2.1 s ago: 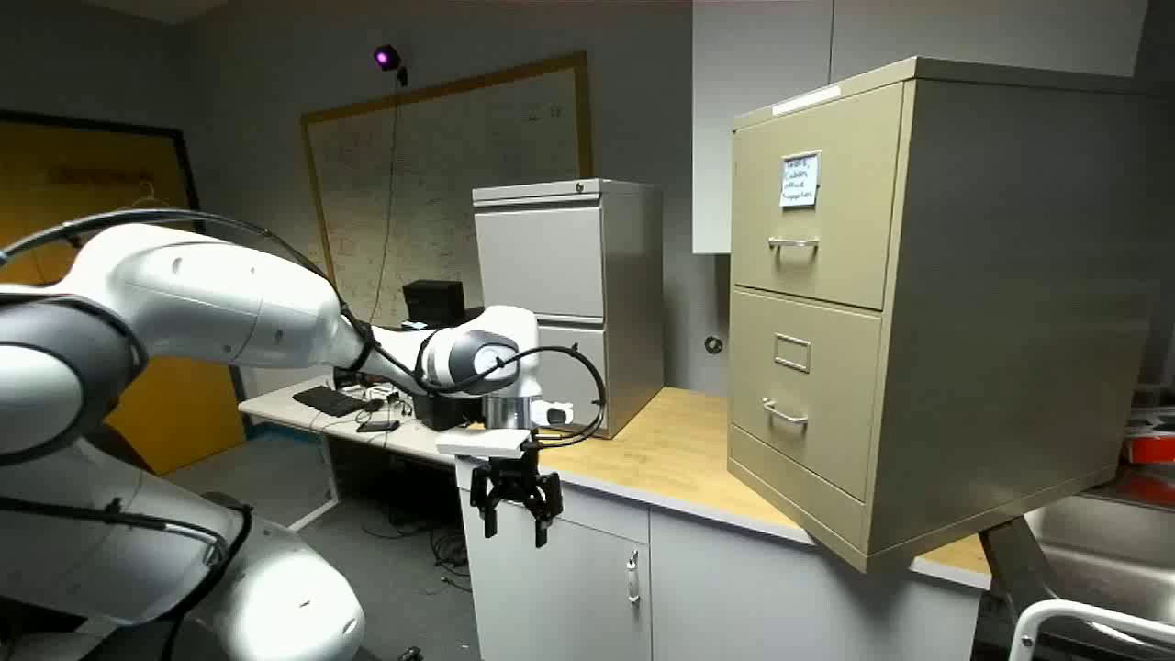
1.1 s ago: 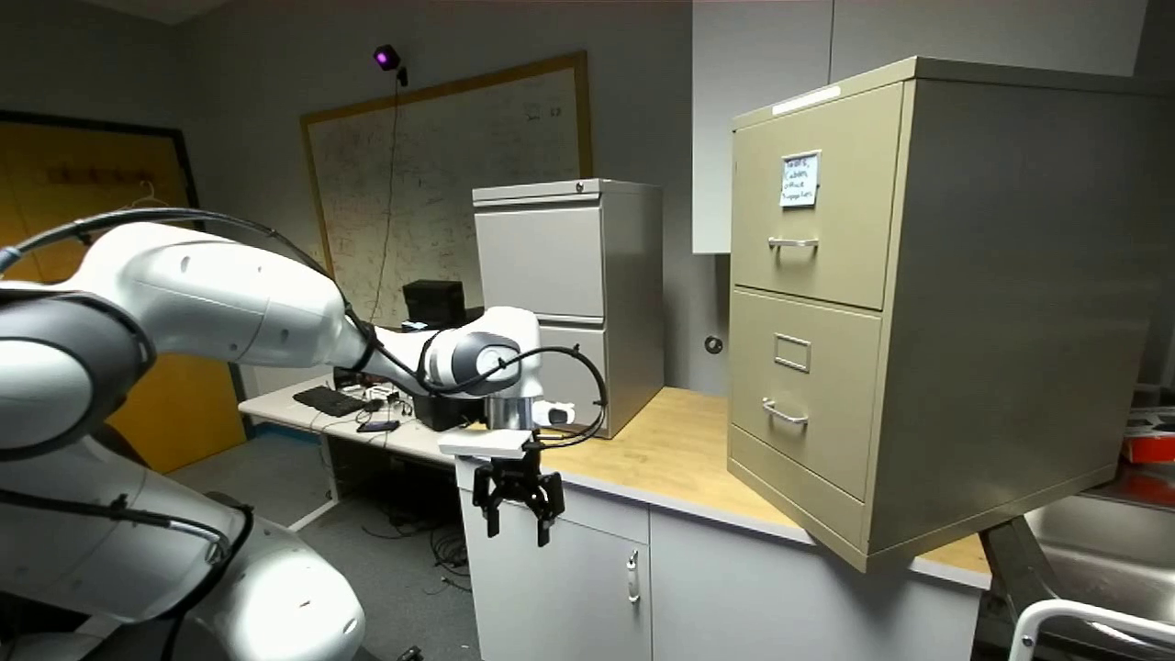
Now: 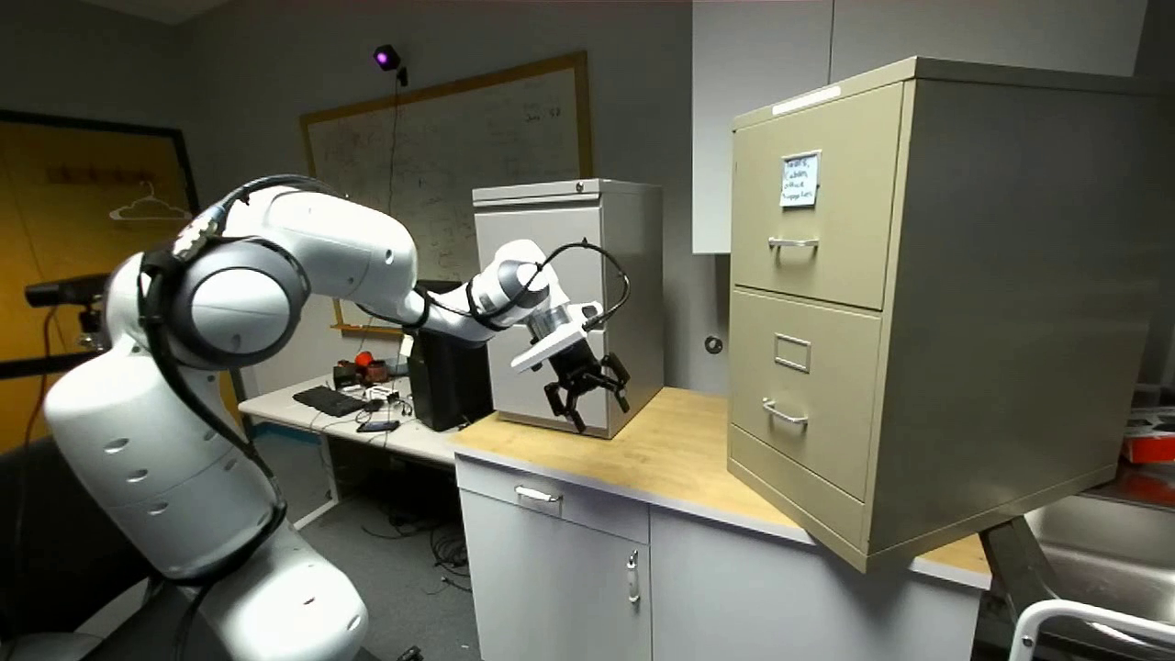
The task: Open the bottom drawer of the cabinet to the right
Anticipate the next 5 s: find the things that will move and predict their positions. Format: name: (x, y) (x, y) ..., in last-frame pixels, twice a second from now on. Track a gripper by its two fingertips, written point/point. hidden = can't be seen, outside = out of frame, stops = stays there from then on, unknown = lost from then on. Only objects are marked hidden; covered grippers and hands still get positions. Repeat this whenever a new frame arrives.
gripper: (627, 411)/(586, 430) (665, 375)/(629, 401) (712, 368)/(678, 396) (754, 367)/(718, 395) (770, 384)/(731, 407) (777, 399)/(736, 420) (778, 409)/(737, 427) (776, 412)/(736, 429) (776, 412)/(759, 420) stops

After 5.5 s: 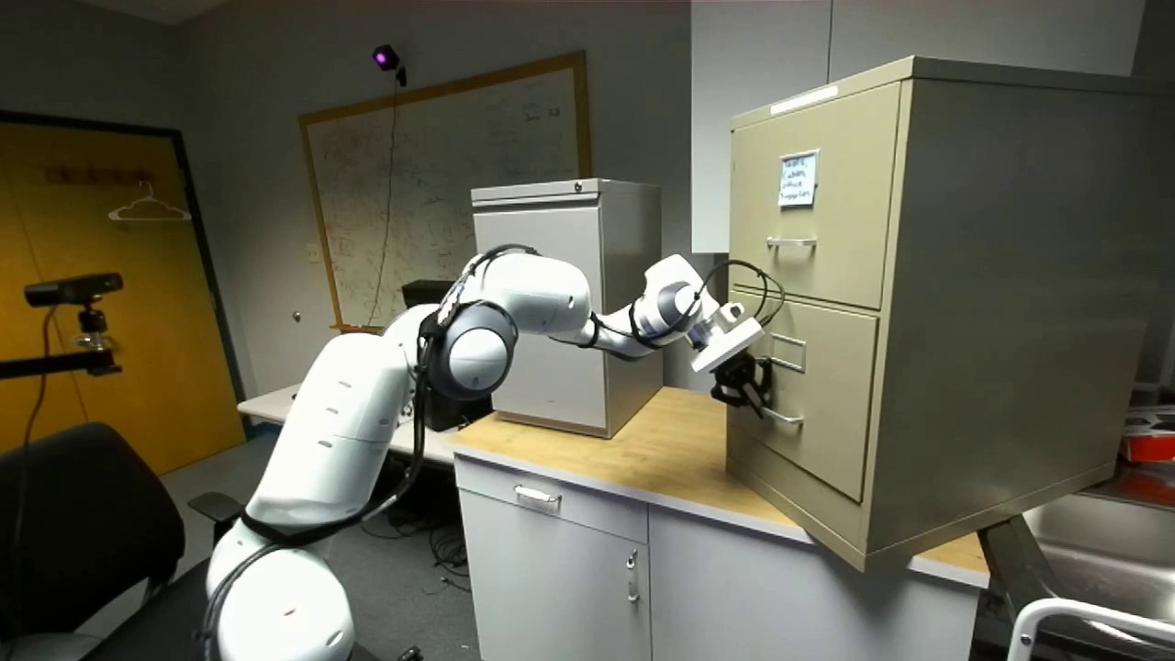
beige filing cabinet drawer: (799, 393) (795, 395) (785, 398) (771, 404) (755, 410) (740, 416) (726, 420) (716, 424) stops
gripper: (771, 412)/(764, 416) (767, 413)/(760, 418) (750, 417)/(744, 421) (719, 424)/(713, 428) (691, 430)/(685, 435) (662, 436)/(656, 441) (634, 442)/(627, 447) (610, 448)/(583, 465) (602, 449)/(558, 474) stops

